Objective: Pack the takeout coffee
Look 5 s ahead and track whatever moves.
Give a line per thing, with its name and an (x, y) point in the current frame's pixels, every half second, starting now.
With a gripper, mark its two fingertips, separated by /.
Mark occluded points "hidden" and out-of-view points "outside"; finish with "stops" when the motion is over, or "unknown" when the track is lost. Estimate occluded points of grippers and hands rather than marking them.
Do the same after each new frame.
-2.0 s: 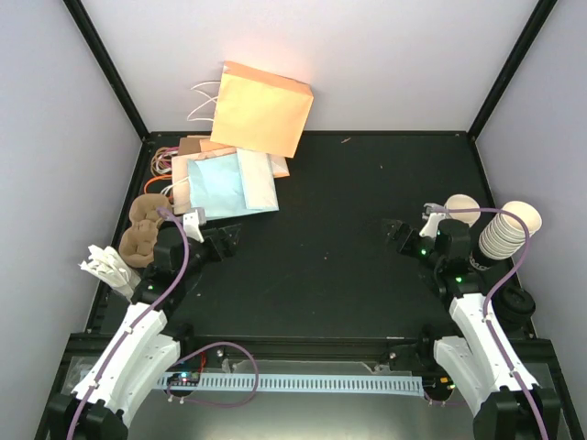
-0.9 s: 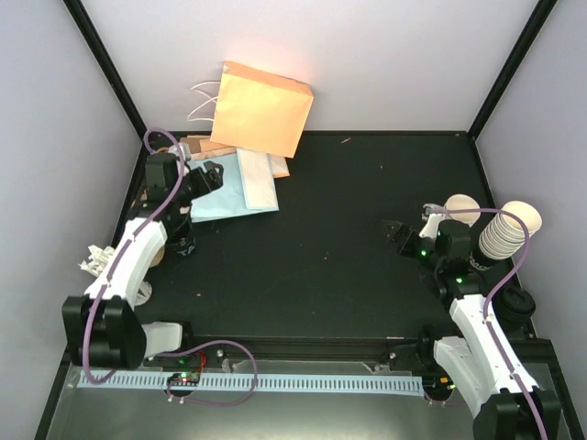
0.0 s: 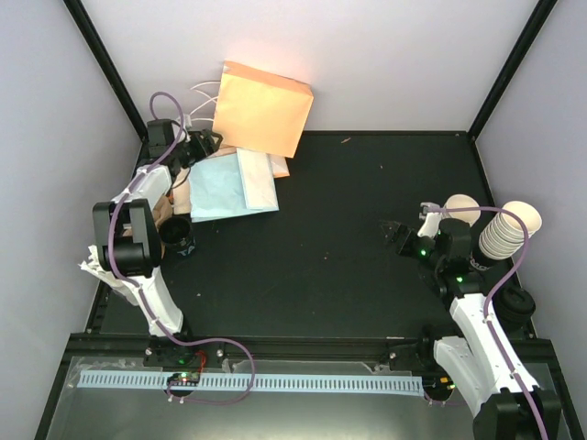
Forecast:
orange paper bag: (261, 110) (261, 110) (265, 109) (275, 116) (286, 131) (297, 163) (295, 204) (296, 237) (297, 240) (302, 239) (309, 240)
light blue flat bag: (233, 184) (233, 184) (233, 184) (233, 186) (228, 196) stops
left gripper: (222, 136)/(217, 147) (224, 117)/(219, 130) (229, 115)/(224, 127) (237, 119)/(235, 124) (280, 114)/(279, 118) (296, 149)/(295, 153) (306, 184)/(303, 189) (317, 216)/(314, 221) (309, 225)/(315, 236) (272, 217)/(288, 238) (270, 231)/(266, 249)
right gripper: (382, 223)/(385, 242) (380, 221)/(383, 240) (378, 218)/(383, 238) (378, 218)/(382, 238) (378, 217)/(382, 237) (366, 222)/(369, 239) (350, 227)/(352, 241) (336, 235)/(337, 245) (340, 230)/(340, 245) (357, 216)/(355, 238) (376, 196)/(370, 222)

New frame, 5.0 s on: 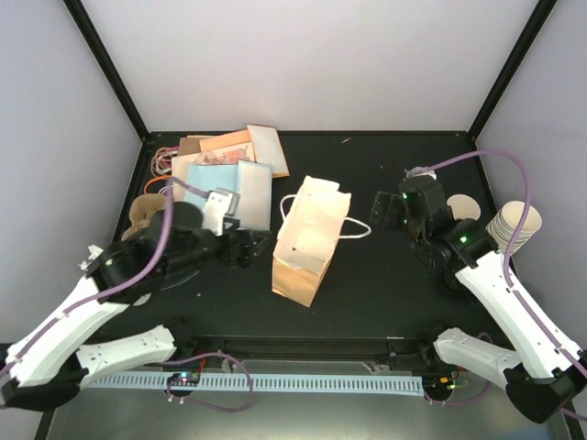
orange paper bag: (309, 240) (307, 240) (307, 239) (305, 238) (314, 216) (321, 191) (319, 178) (320, 179) (327, 180) stops
left gripper: (270, 232)/(264, 250) (287, 227)/(283, 237) (292, 215)/(287, 229) (296, 207)/(290, 225) (306, 179)/(301, 199) (309, 157)/(306, 172) (308, 146)/(306, 158) (276, 160)/(274, 174) (230, 187)/(228, 205) (211, 210)/(213, 231) (199, 217)/(209, 229)
right gripper: (377, 194)/(371, 221) (382, 186)/(375, 215) (384, 184)/(378, 214) (382, 184)/(376, 214) (397, 180)/(391, 205) (410, 178)/(404, 205) (408, 180)/(402, 209) (385, 188)/(387, 218) (350, 204)/(366, 234) (318, 225)/(341, 251) (321, 226)/(345, 253)

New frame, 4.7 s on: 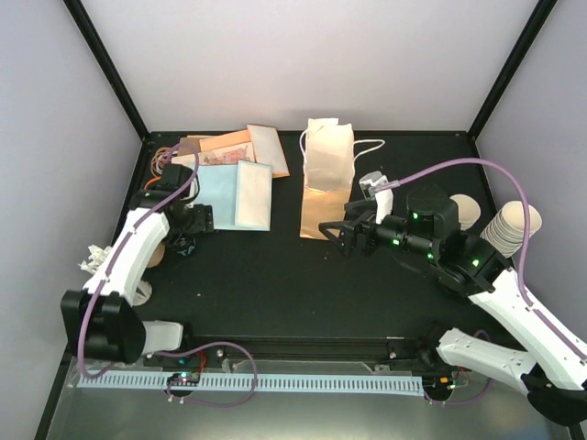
black coffee cup: (178, 236) (179, 236) (180, 236) (200, 238) (217, 238) stops
left gripper: (211, 209)/(213, 229) (188, 223)/(205, 229) (170, 235)/(199, 229) (189, 237)/(218, 232) (205, 236)/(233, 232) (196, 217)/(220, 214) (157, 216)/(176, 208) (159, 210)/(175, 206) (158, 211)/(173, 208) stops
right gripper: (319, 225)/(342, 252) (323, 227)/(347, 254) (326, 228)/(350, 255) (326, 228)/(351, 255) (327, 228)/(351, 256) (329, 230)/(352, 257) (334, 241)/(356, 269) (333, 247)/(357, 276) stops

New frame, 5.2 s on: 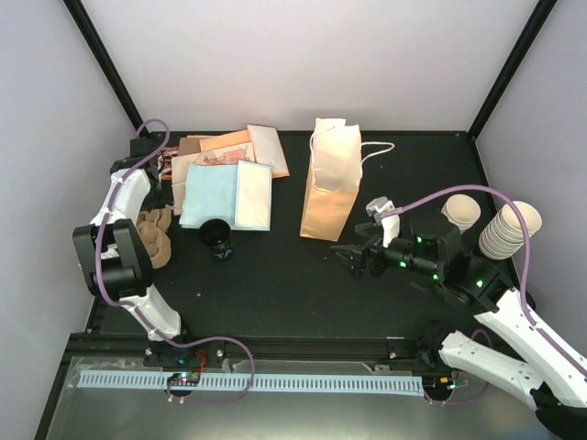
brown pulp cup carrier: (151, 231) (159, 230) (168, 227) (171, 220) (206, 219) (259, 262) (282, 280) (288, 284) (295, 288) stops
stack of pulp carriers: (152, 234) (160, 235) (167, 232) stops
left gripper: (159, 209)/(166, 208) (162, 205)/(169, 204) (174, 199)/(181, 197) (181, 193)/(187, 191) (210, 208)/(216, 209) (261, 253)/(266, 255) (290, 268)/(295, 273) (282, 256)/(283, 265) (274, 243)/(271, 258) (271, 241)/(268, 257) (266, 238)/(263, 254)
right gripper: (330, 248)/(355, 276) (329, 248)/(354, 276) (329, 248)/(354, 275) (329, 247)/(354, 275) (343, 238)/(360, 268) (359, 240)/(370, 269) (356, 249)/(366, 276) (328, 270)/(340, 292) (301, 291)/(315, 308) (293, 297)/(310, 313) (284, 304)/(302, 317)

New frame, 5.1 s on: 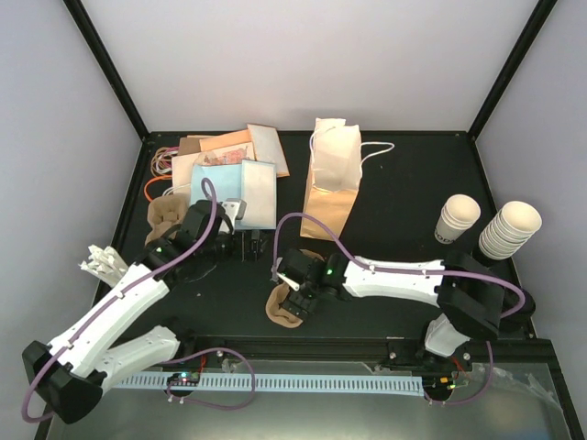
orange paper bag: (331, 180) (331, 180) (331, 180) (331, 180) (331, 180) (331, 180) (328, 182) (324, 185) (320, 188) (309, 194) (309, 227)
brown pulp cup carrier: (295, 288) (295, 288) (295, 288) (296, 287) (293, 271) (323, 216) (346, 187) (356, 179) (365, 172) (358, 180) (343, 208)
left gripper: (265, 237)/(262, 254) (261, 237)/(258, 253) (260, 236)/(257, 253) (260, 236)/(257, 253) (258, 227)/(253, 244) (269, 213)/(266, 229) (283, 199)/(280, 215) (293, 185)/(290, 202) (304, 172)/(300, 190) (296, 178)/(291, 194) (297, 204)/(294, 210)
right gripper: (283, 305)/(301, 318) (283, 300)/(302, 312) (284, 295)/(302, 306) (286, 293)/(301, 302) (288, 274)/(295, 280) (314, 221)/(320, 226) (335, 192)/(341, 197) (345, 183)/(350, 189) (355, 174)/(359, 180) (347, 184)/(351, 190) (333, 212)/(336, 217)

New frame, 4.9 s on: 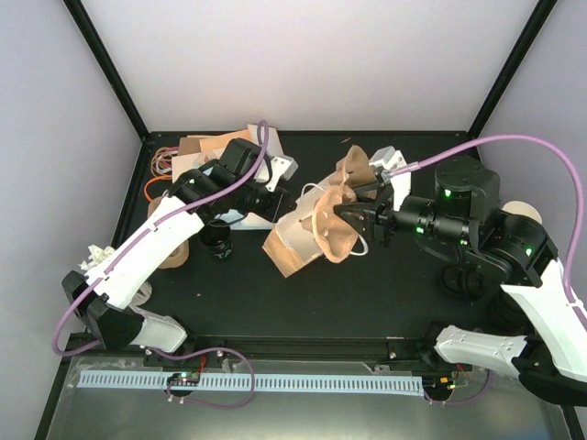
orange paper bag: (307, 225) (317, 236) (318, 238) (317, 239) (316, 239) (316, 239) (315, 239) (314, 237) (313, 234) stops
brown pulp cup carrier: (345, 203) (338, 228) (332, 230) (333, 224) (336, 215) (331, 213) (325, 210) (320, 209) (318, 212) (315, 216) (314, 216)
left gripper: (296, 203)/(293, 208) (302, 212)/(298, 216) (302, 214)/(299, 218) (303, 214)/(301, 219) (302, 209)/(301, 214) (299, 200)/(297, 207) (296, 192)/(294, 199) stops
right gripper: (334, 208)/(338, 213) (327, 230)/(329, 235) (324, 234)/(326, 239) (327, 227)/(329, 231) (331, 216)/(333, 221) (325, 214)/(327, 218) (319, 211)/(321, 215) stops

